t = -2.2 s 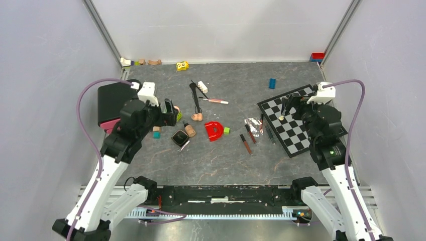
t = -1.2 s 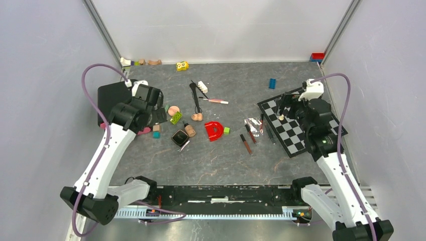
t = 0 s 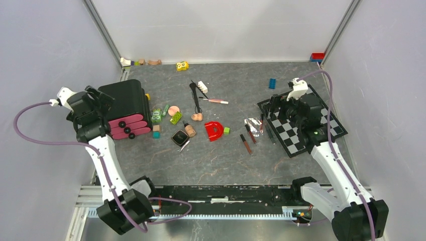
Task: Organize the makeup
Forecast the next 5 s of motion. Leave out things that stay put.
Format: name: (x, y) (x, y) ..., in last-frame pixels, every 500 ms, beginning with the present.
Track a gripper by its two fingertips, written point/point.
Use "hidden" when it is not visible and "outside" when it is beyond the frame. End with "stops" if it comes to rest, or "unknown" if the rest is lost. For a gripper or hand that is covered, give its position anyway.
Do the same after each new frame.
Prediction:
black organizer with pink drawers: (124, 109) (124, 109) (124, 109) (137, 101) (148, 93) (156, 87) (163, 85) stops
green printed toy block: (157, 115) (157, 115) (157, 115) (169, 109) (178, 103) (186, 100) (192, 97) (192, 97) (192, 97) (192, 97) hidden
slim green tube: (166, 110) (166, 110) (166, 110) (176, 106) (185, 102) (193, 100) (198, 99) hidden hidden hidden hidden
round peach powder puff: (174, 111) (174, 111) (174, 111) (183, 111) (187, 113) stops
robot's left gripper: (94, 114)/(106, 97) (96, 125)/(104, 107) (98, 120)/(105, 103) (116, 112)/(126, 97) (126, 101)/(137, 88) (136, 90)/(148, 79) (131, 90)/(146, 79) (124, 104)/(141, 92) (129, 128)/(145, 116) stops
robot's right gripper: (263, 106)/(280, 103) (261, 101)/(277, 98) (260, 102)/(276, 98) (259, 102)/(275, 98) (260, 103)/(276, 99) (261, 104)/(277, 100) (263, 104)/(281, 101) (264, 106)/(281, 106) (222, 118)/(236, 114) (176, 106)/(186, 105) (167, 94)/(175, 96)

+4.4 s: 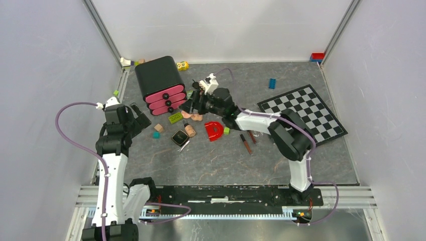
robot's right gripper: (180, 107)/(190, 106) (166, 95)/(175, 96) (165, 93)/(172, 95) (163, 94)/(169, 95) (163, 95)/(166, 96) (166, 104)/(169, 104) (169, 111)/(172, 111) (169, 116)/(172, 116) (170, 117)/(173, 118) (173, 119)/(181, 119) (186, 120)/(196, 116)

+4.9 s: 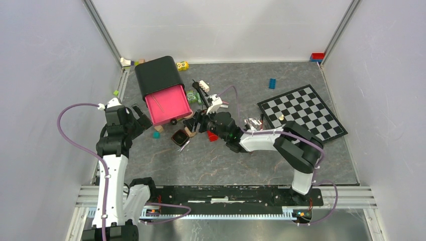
large black makeup brush: (201, 95) (201, 95) (201, 95) (201, 95) (201, 95) (201, 95) (201, 95) (201, 95) (199, 96) (201, 90) (208, 82)
robot's right gripper: (184, 120)/(194, 117) (207, 117)/(219, 113) (221, 110)/(234, 104) (219, 101)/(227, 94) (208, 95)/(213, 92) (202, 95)/(206, 93) (202, 99)/(205, 97) (202, 100)/(205, 98) (201, 100)/(204, 99) (203, 100)/(204, 100) (211, 87)/(212, 87)

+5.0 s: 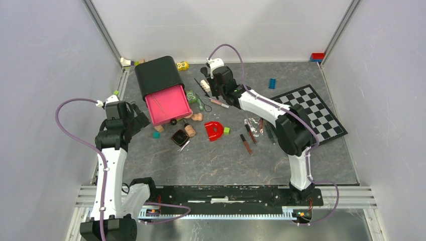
large black makeup brush: (210, 82) (207, 92) (191, 97) (183, 97) (179, 97) (176, 98) (173, 99) (170, 100) (168, 102) stops
robot's right gripper: (212, 87)/(213, 87) (213, 97)/(214, 96) (197, 105)/(198, 104) (188, 100)/(189, 99) (185, 101)/(186, 100) (180, 104)/(181, 104) (174, 102)/(175, 101) (170, 101)/(171, 100) (169, 102)/(170, 101) (173, 108)/(176, 104) (177, 92)/(182, 86)

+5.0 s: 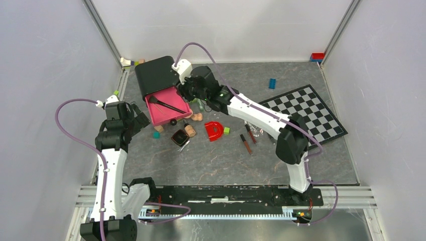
thin black makeup brush: hidden (202, 88) (202, 88) (202, 88) (202, 88) (202, 88) (202, 89) hidden hidden (224, 101) (227, 102)
robot's right gripper: (178, 91)/(183, 86) (213, 89)/(219, 86) (205, 99)/(213, 96) (204, 97)/(211, 95) (202, 92)/(206, 91) (203, 92)/(206, 90) (208, 94)/(208, 94) (220, 100)/(220, 100) (222, 101)/(222, 101) (227, 103)/(227, 103) (231, 106)/(231, 106)

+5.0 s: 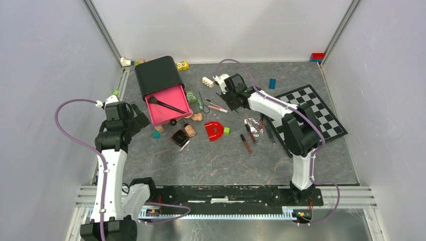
thin black makeup brush: (227, 103) (204, 96) (182, 99) (175, 103) (171, 102) (170, 103) stops
robot's right gripper: (231, 106)/(231, 106) (209, 108)/(209, 108) (190, 101)/(190, 101) (186, 107)/(186, 107) (183, 106)/(183, 106) (176, 103)/(176, 103) (175, 104)/(175, 104) (174, 105)/(175, 103) (178, 108)/(180, 105) (213, 92)/(217, 89) (242, 106)/(250, 103)

